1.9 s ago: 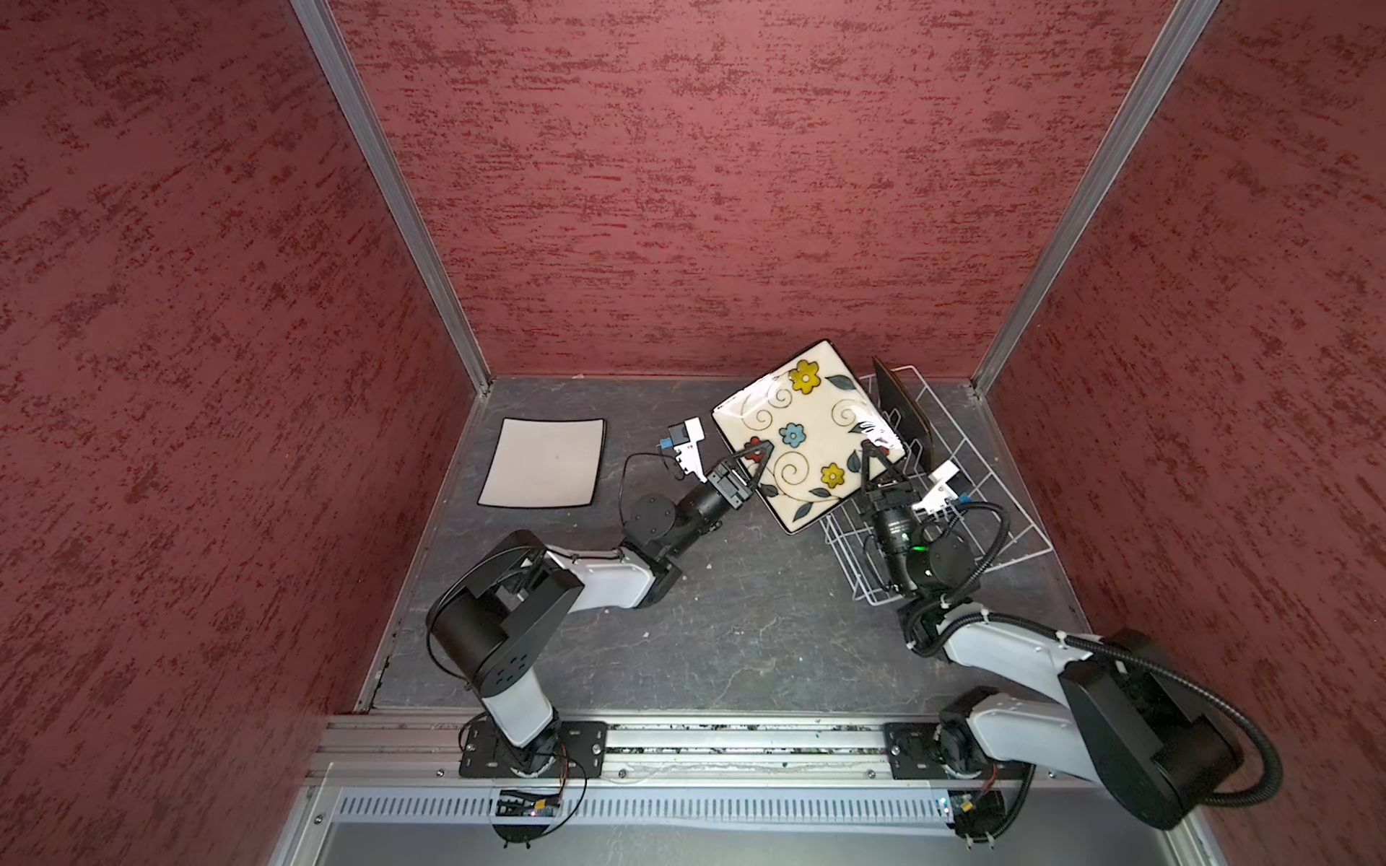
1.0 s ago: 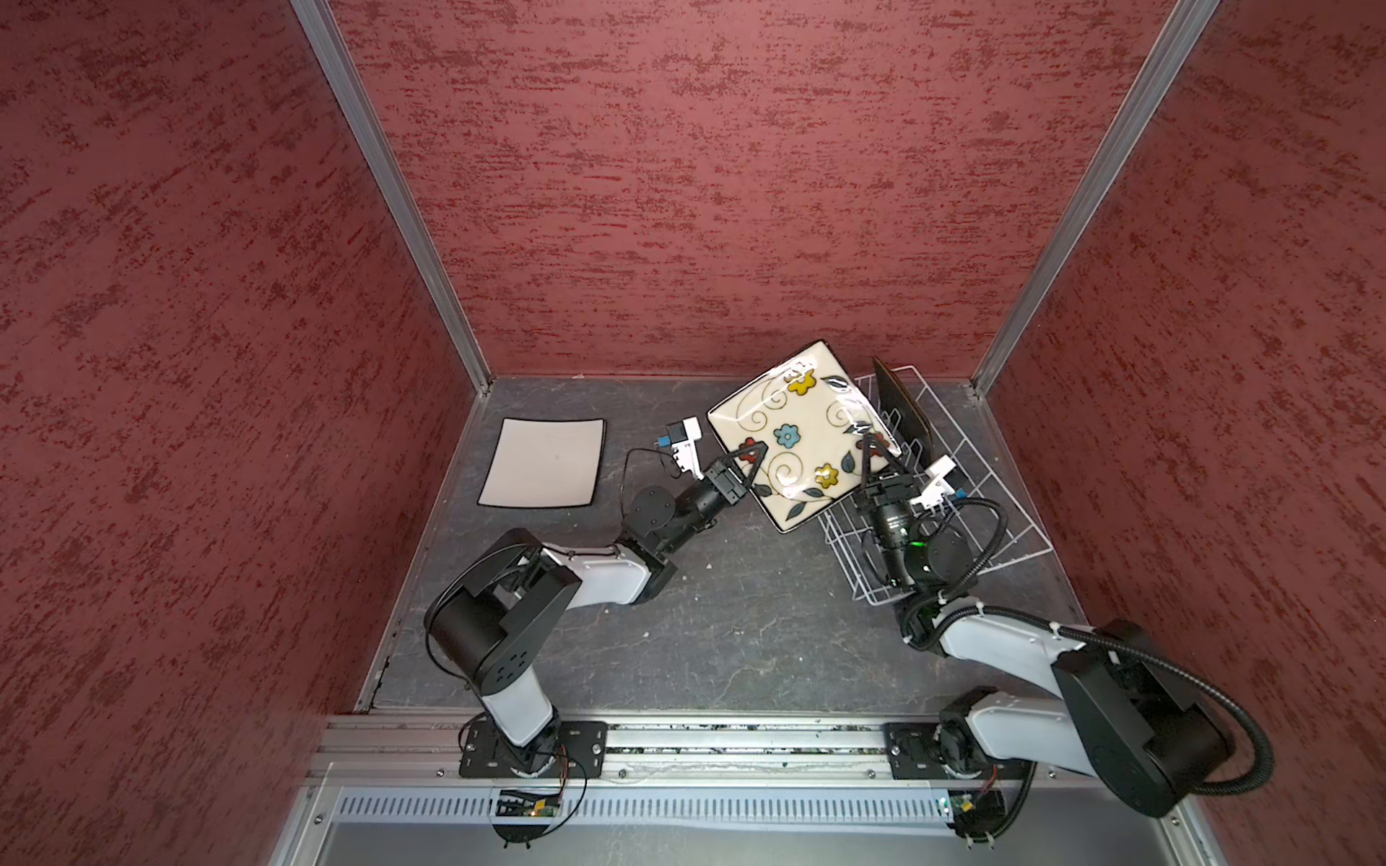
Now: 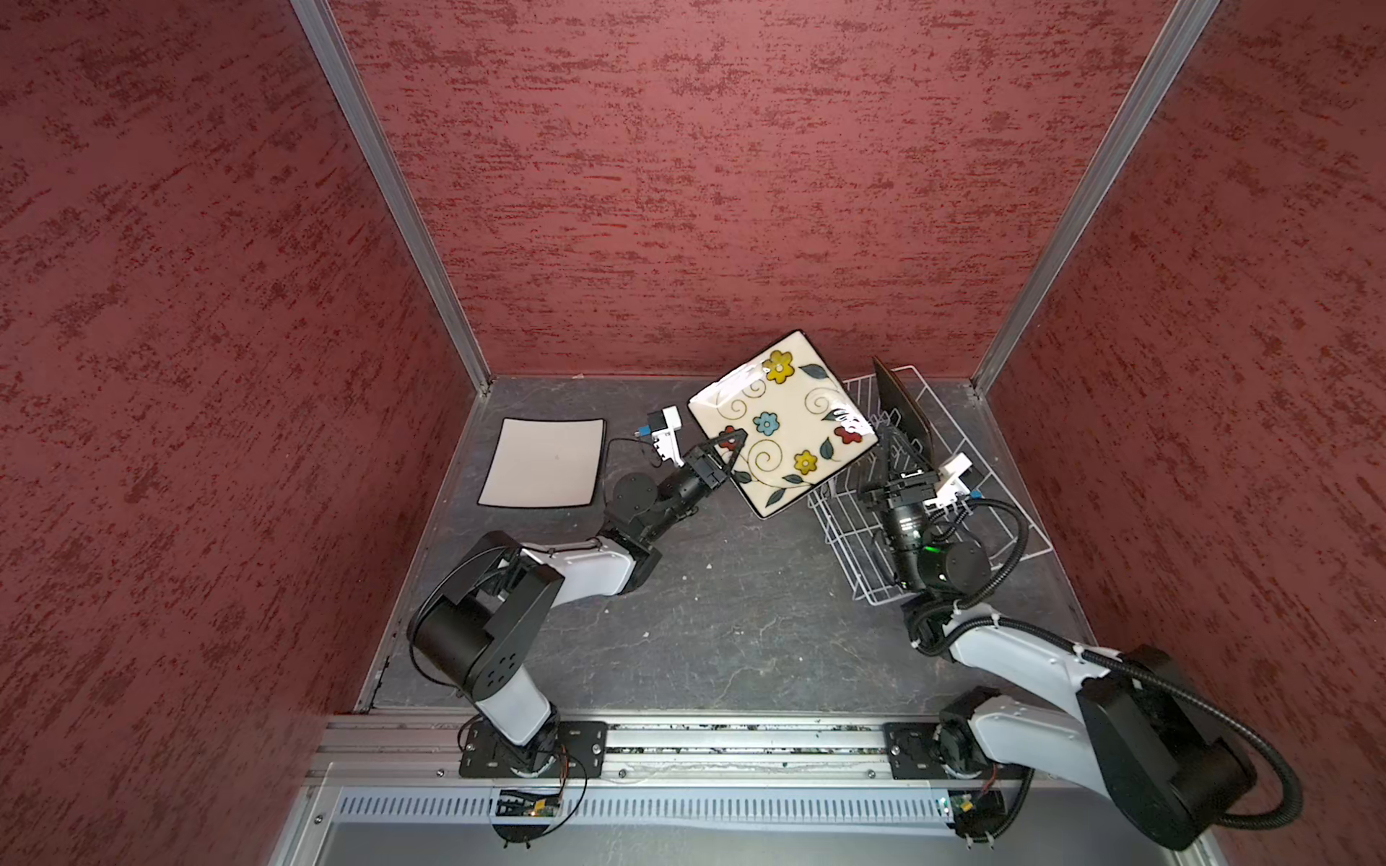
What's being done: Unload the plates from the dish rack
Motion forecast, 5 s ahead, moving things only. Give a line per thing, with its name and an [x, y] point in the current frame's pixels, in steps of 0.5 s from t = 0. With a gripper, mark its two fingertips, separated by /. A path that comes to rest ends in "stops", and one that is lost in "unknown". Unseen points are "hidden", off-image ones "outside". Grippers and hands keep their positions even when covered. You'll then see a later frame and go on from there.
square floral plate: [784, 422] [706, 398] [600, 427] [526, 465] [515, 485] [518, 472] [522, 464] [528, 453] [535, 461] stops
robot's left gripper: [742, 433]/[743, 431] [670, 416]/[670, 414] [578, 452]/[579, 449] [512, 496]/[511, 492] [503, 515]/[502, 510] [504, 500]/[503, 495] [507, 492]/[505, 487] [515, 479]/[514, 474] [521, 486]/[520, 481] stops
robot's right gripper: [889, 428]/[867, 441] [892, 436]/[871, 449] [898, 434]/[888, 446] [869, 428]/[873, 445] [833, 434]/[841, 451] stops

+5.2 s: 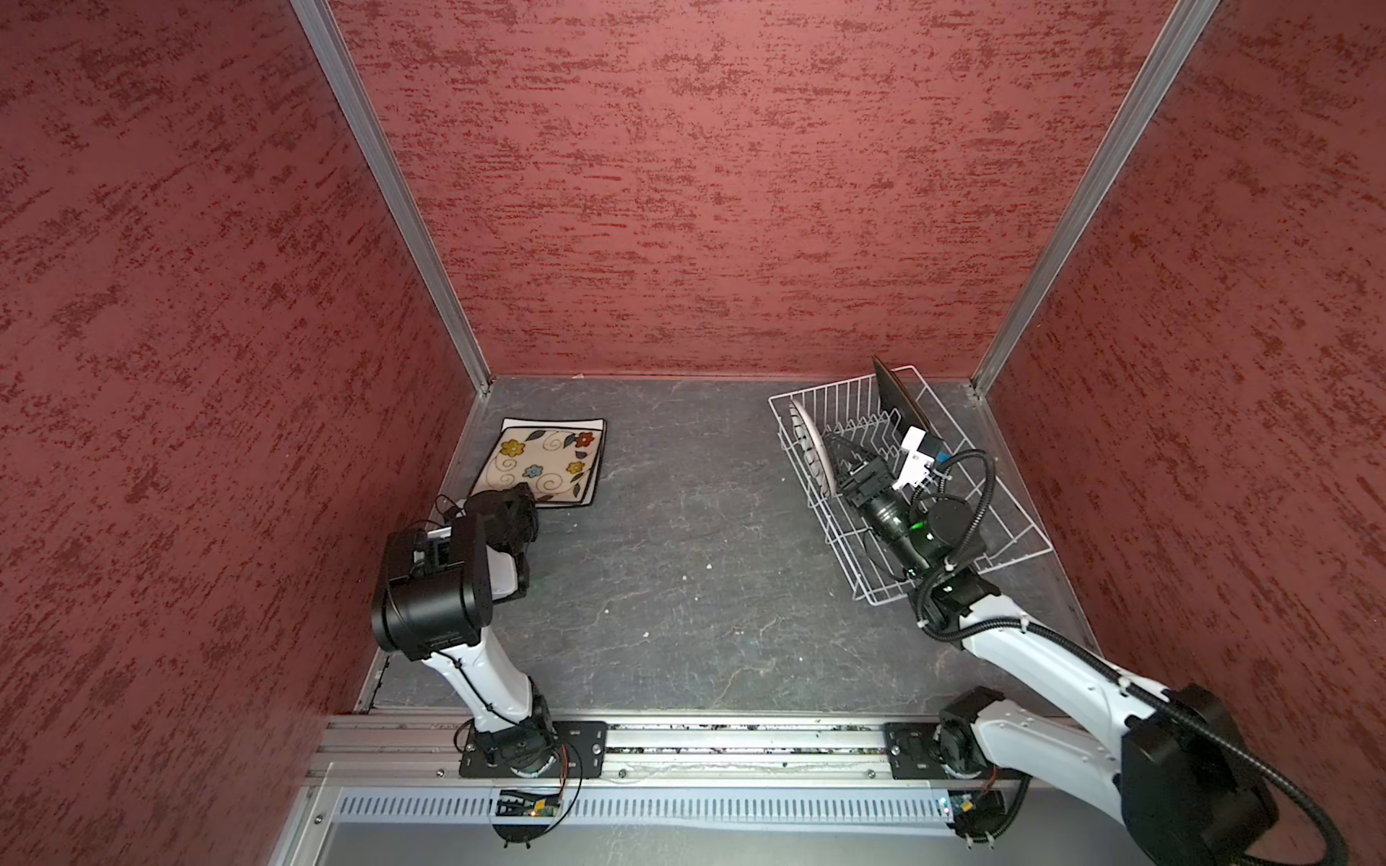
robot's left gripper: [526, 488]/[525, 483] [526, 485]/[524, 476] [526, 488]/[522, 471] [529, 504]/[523, 477] [530, 511]/[522, 472] [531, 510]/[524, 462] [535, 504]/[530, 457] stops

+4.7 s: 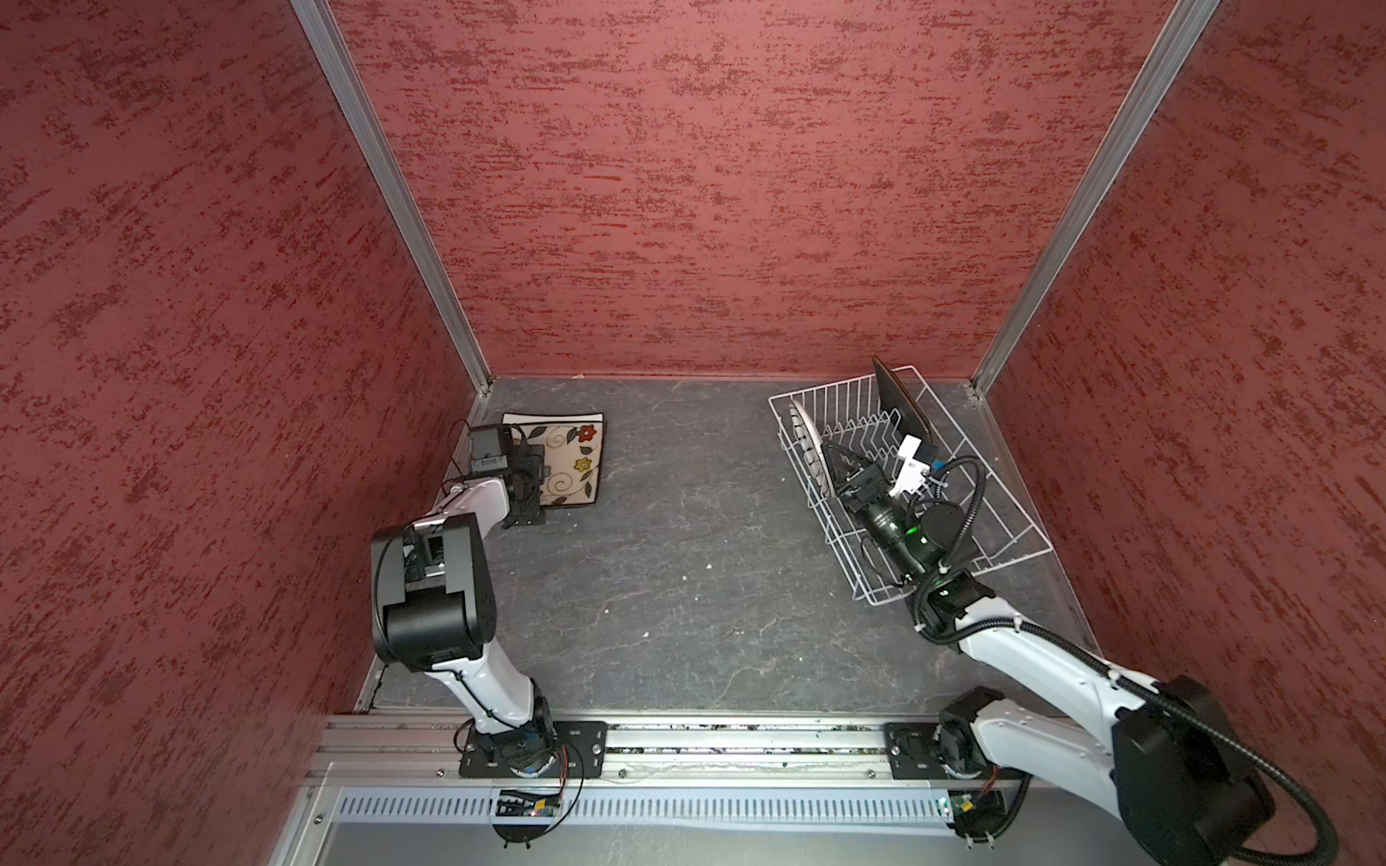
robot's left gripper: [540, 506]/[540, 458] [538, 507]/[538, 458] [536, 508]/[537, 458] [538, 506]/[539, 457] [538, 505]/[539, 456] [535, 506]/[536, 456] [520, 514]/[528, 462] [517, 512]/[540, 463] [516, 507]/[551, 467] [528, 503]/[564, 468] [534, 509]/[568, 473]
robot's right gripper: [825, 444]/[832, 461] [825, 443]/[832, 461] [825, 444]/[833, 460] [825, 444]/[834, 460] [825, 444]/[834, 460] [825, 444]/[833, 460] [824, 441]/[835, 457] [795, 386]/[827, 396] [752, 404]/[787, 409] stops

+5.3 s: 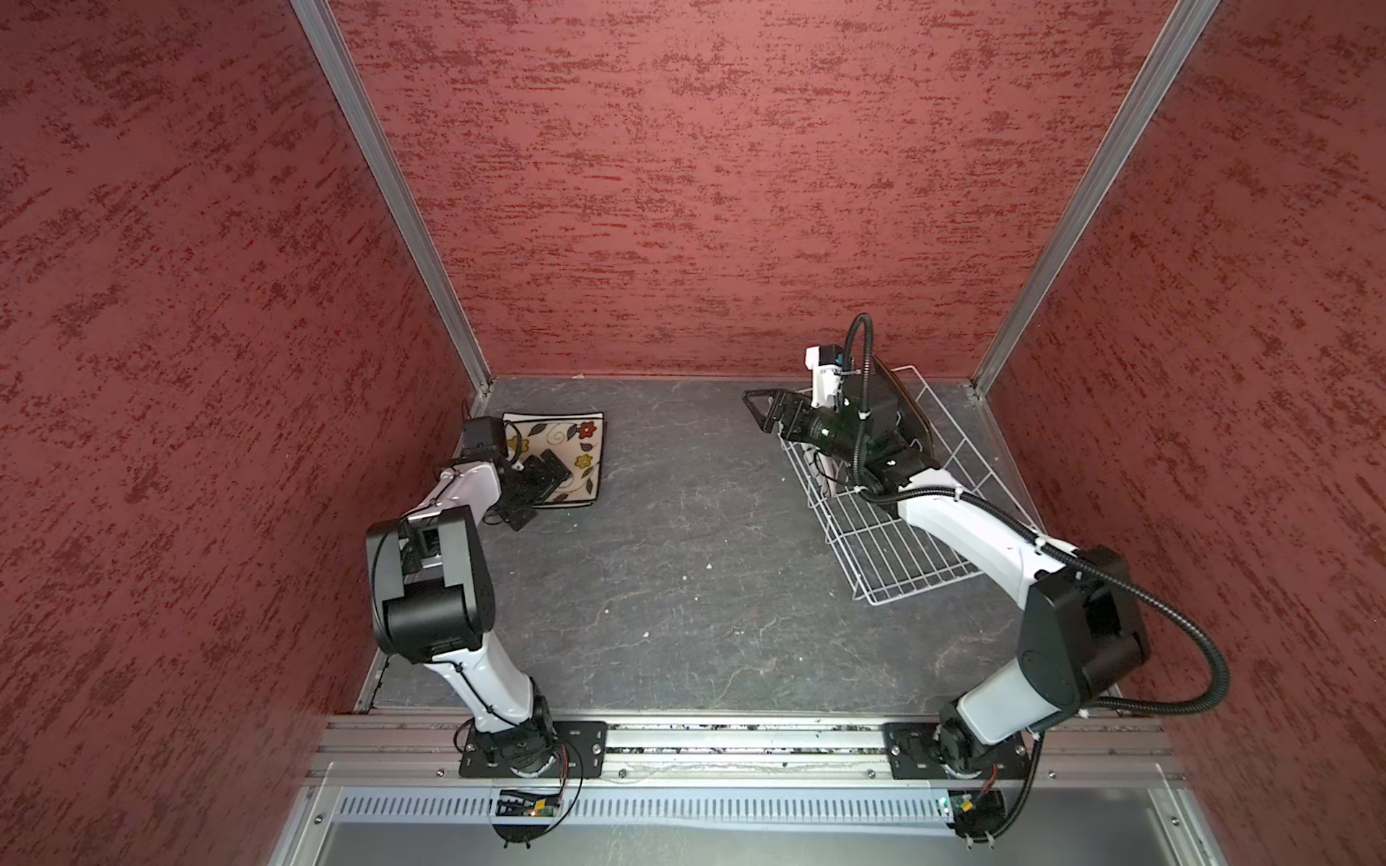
robot's left gripper: [537, 510]/[571, 474] [536, 502]/[569, 465] [532, 500]/[566, 463] [544, 467]/[587, 438] [595, 438]/[639, 421] [609, 441]/[653, 427] stops

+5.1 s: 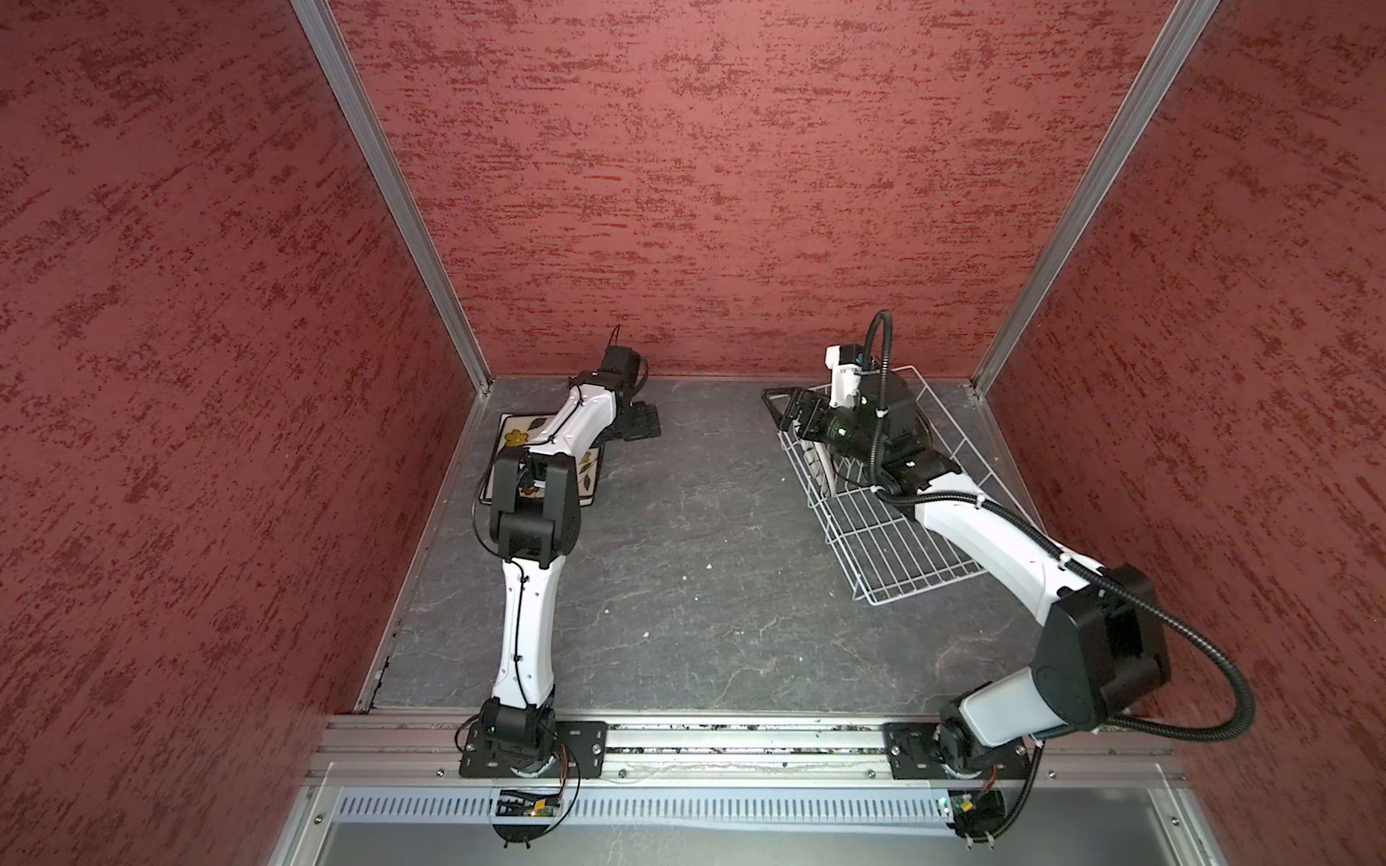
robot's left gripper: [604, 439]/[648, 431] [605, 439]/[650, 431] [621, 419]/[668, 407] [672, 452]/[720, 447] [681, 467]/[727, 459] [705, 467]/[749, 460] stops
robot's right gripper: [766, 393]/[801, 401] [766, 393]/[801, 401] [781, 400]/[823, 406] [826, 415]/[881, 414] [883, 427]/[944, 418] [916, 431]/[960, 421] [915, 424]/[946, 415] [919, 427]/[937, 422] [923, 428]/[932, 425] stops

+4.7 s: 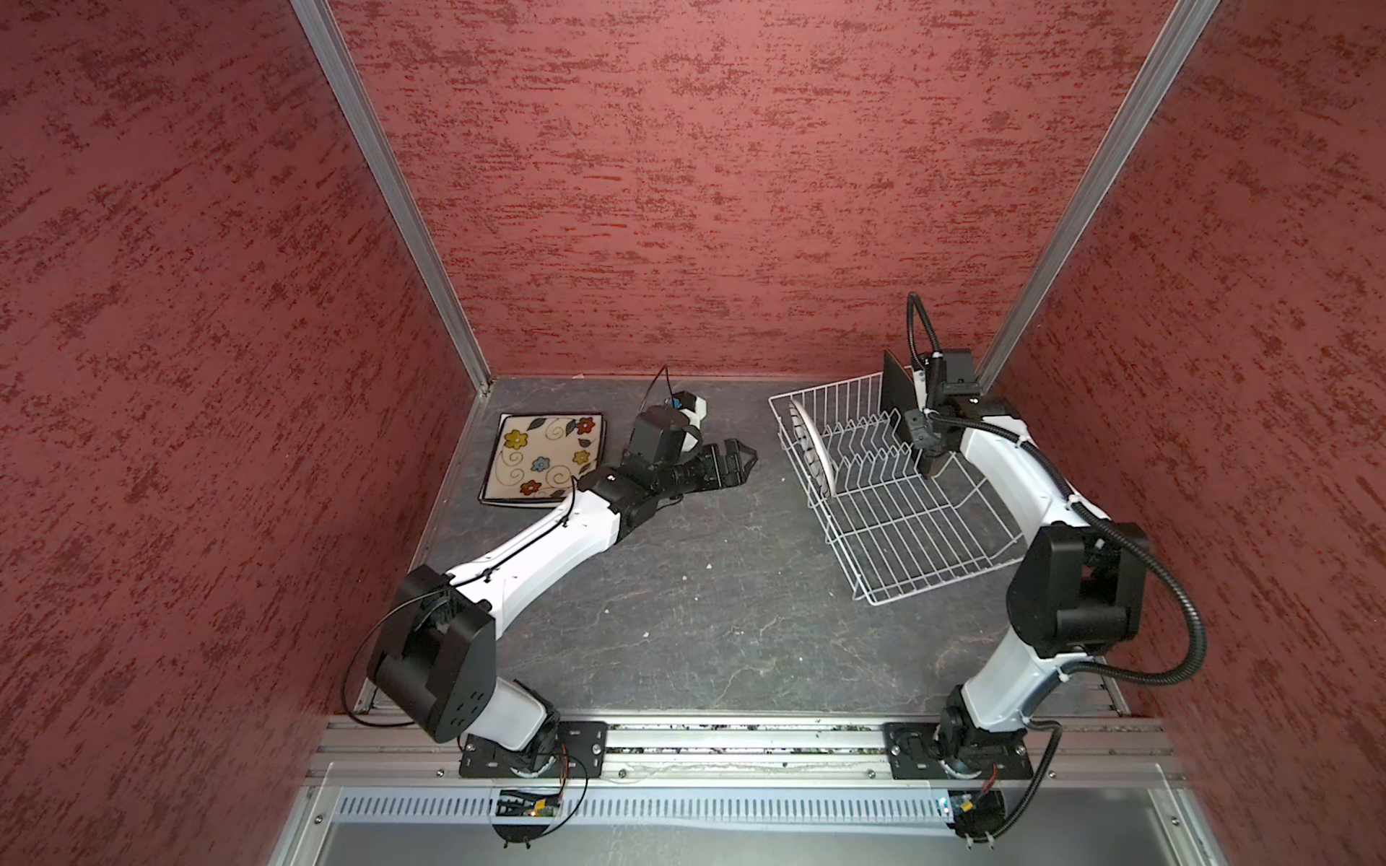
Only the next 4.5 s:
square dark plate: [909, 414] [913, 417] [921, 429] [928, 431] [935, 430] [943, 429] [935, 434] [909, 427] [875, 418] [822, 426]
robot's right gripper: [931, 424]/[936, 422] [932, 422]/[937, 420] [937, 415]/[942, 414] [943, 407]/[948, 406] [953, 402]/[958, 401] [965, 391]/[970, 390] [957, 386]/[961, 386] [935, 379]/[939, 378] [912, 372]/[916, 371] [853, 376]/[856, 375]

